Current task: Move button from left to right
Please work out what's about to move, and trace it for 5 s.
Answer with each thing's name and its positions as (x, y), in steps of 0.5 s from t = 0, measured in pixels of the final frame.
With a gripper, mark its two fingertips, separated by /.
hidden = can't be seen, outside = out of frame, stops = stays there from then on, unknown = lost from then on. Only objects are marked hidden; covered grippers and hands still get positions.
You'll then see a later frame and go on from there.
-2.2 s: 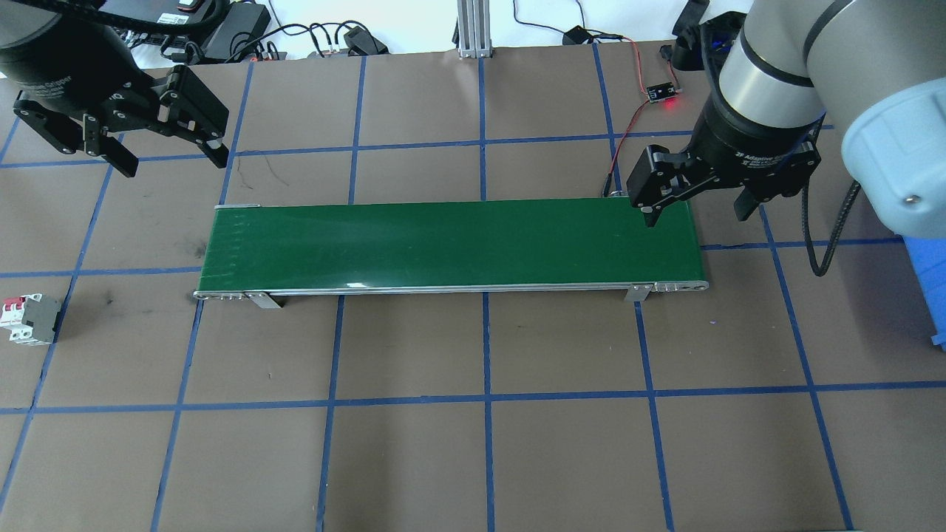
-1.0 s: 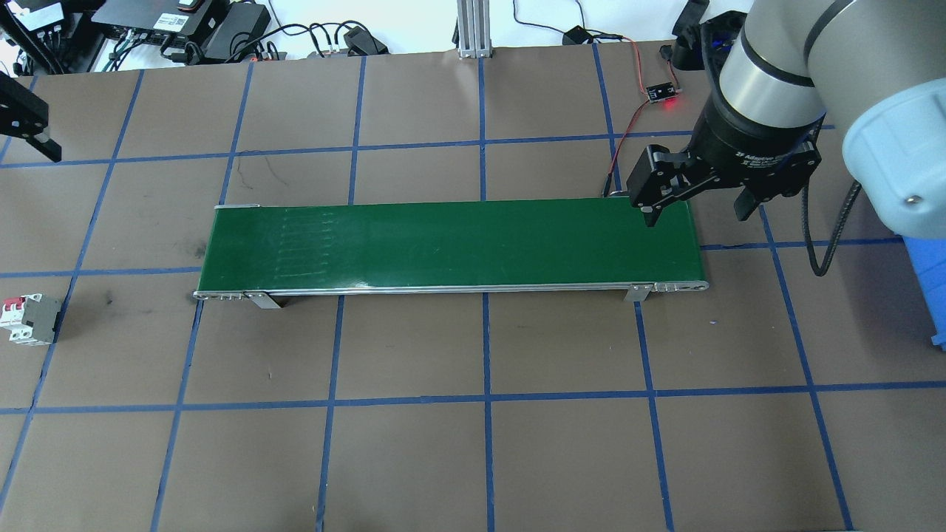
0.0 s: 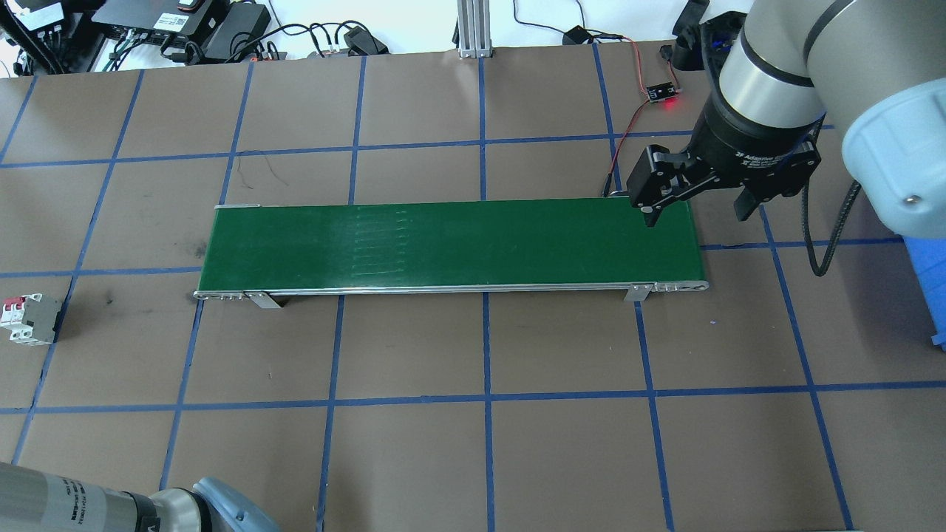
green push button with white and orange body: hidden hidden hidden hidden hidden hidden hidden hidden hidden (15, 219) (125, 218)
left gripper: outside outside outside outside outside outside outside outside outside (9, 235)/(34, 211) (125, 236)/(142, 209)

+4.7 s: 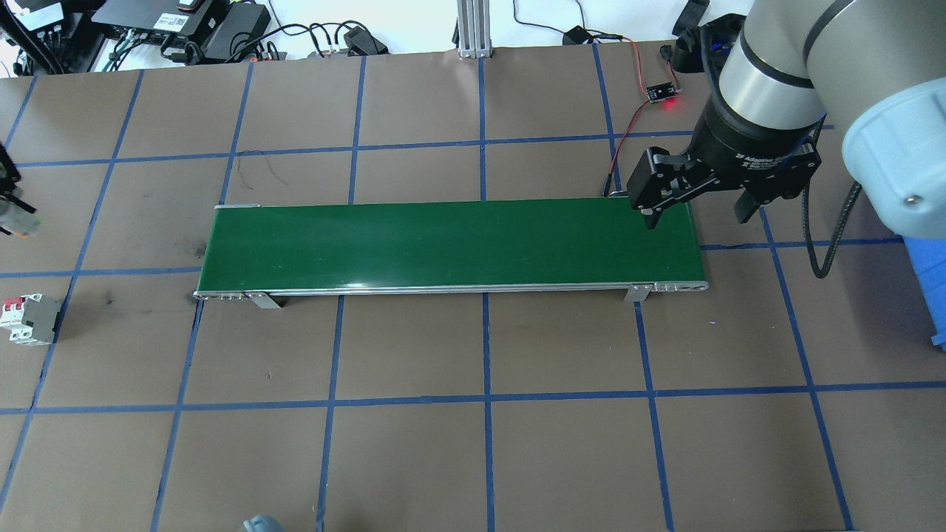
green push button with white and orange body: (15, 219) (178, 217) (222, 232) (234, 237) (241, 238) (242, 240) (246, 241) (268, 245) (301, 246) (341, 244) (382, 244)
left gripper: (9, 235)/(34, 211) (180, 237)/(193, 209) (224, 248)/(231, 222) (235, 253)/(241, 226) (242, 253)/(248, 228) (244, 256)/(249, 229) (243, 258)/(251, 232) (235, 266)/(250, 228) (227, 270)/(248, 222) (209, 263)/(244, 215) (208, 213)/(269, 173)
right gripper: (649, 228)/(741, 222) (649, 228)/(741, 222) (649, 228)/(741, 222) (649, 228)/(741, 222) (649, 228)/(741, 222) (649, 228)/(741, 222) (649, 228)/(741, 222) (649, 228)/(741, 222) (645, 228)/(734, 223) (632, 230)/(715, 225) (619, 235)/(695, 229)

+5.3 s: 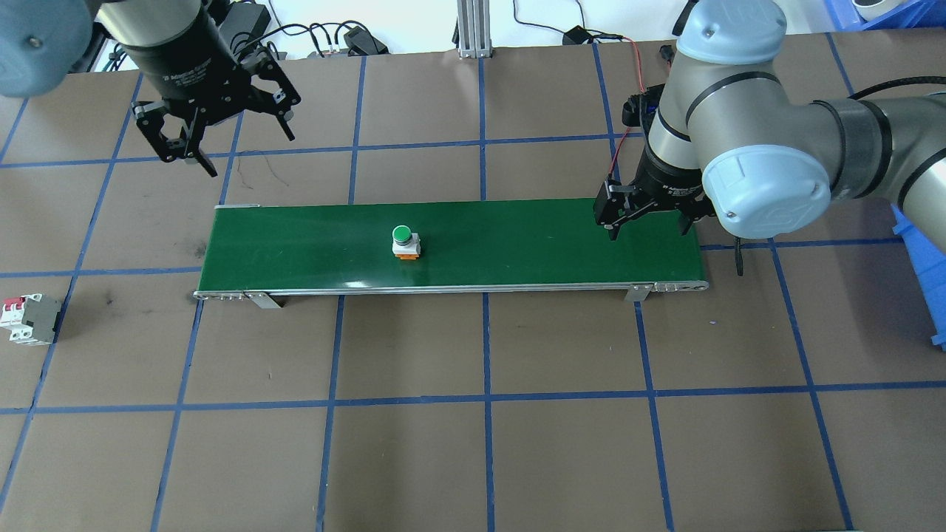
green push button with white and orange body: (405, 244) (436, 242) (486, 242) (527, 240) (568, 239) (606, 238) (643, 230) (709, 206) (831, 195) (943, 207) hidden
left gripper: (214, 174)/(291, 139) (232, 146)/(321, 118) (223, 134)/(316, 112) (220, 131)/(315, 108) (217, 129)/(312, 106) stops
right gripper: (612, 238)/(684, 232) (625, 232)/(696, 232) (611, 220)/(679, 226) (592, 223)/(658, 232) (572, 225)/(637, 237) (584, 233)/(635, 242) (625, 239)/(656, 240) (693, 219)/(723, 215) (767, 205)/(797, 197) outside outside

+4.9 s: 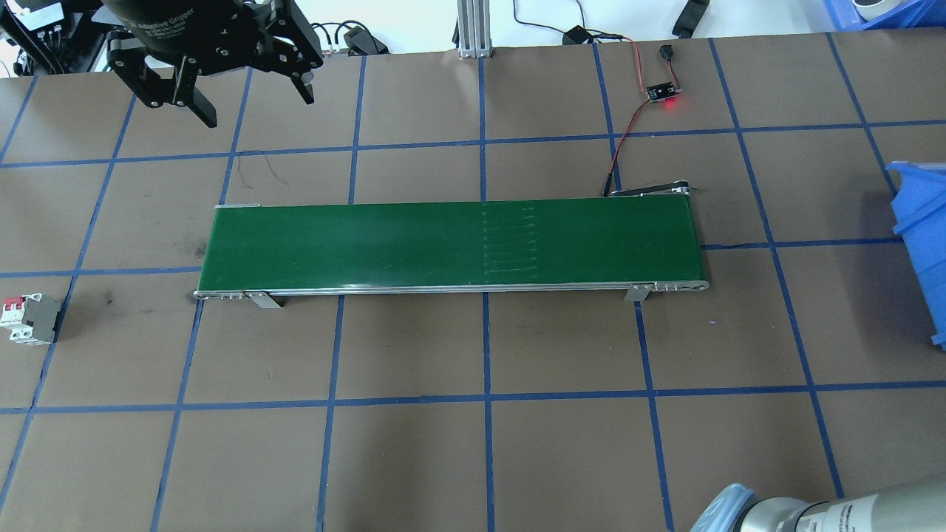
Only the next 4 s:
left gripper: (213, 126)/(310, 102) (213, 126)/(310, 102) (213, 123)/(310, 100) (214, 121)/(312, 98) (213, 120)/(310, 97) (214, 109)/(307, 85) (206, 93)/(299, 67) (212, 92)/(305, 65) (217, 114)/(310, 87)
right gripper: outside outside outside outside outside outside outside (814, 159)/(876, 123) (656, 176)/(741, 149)

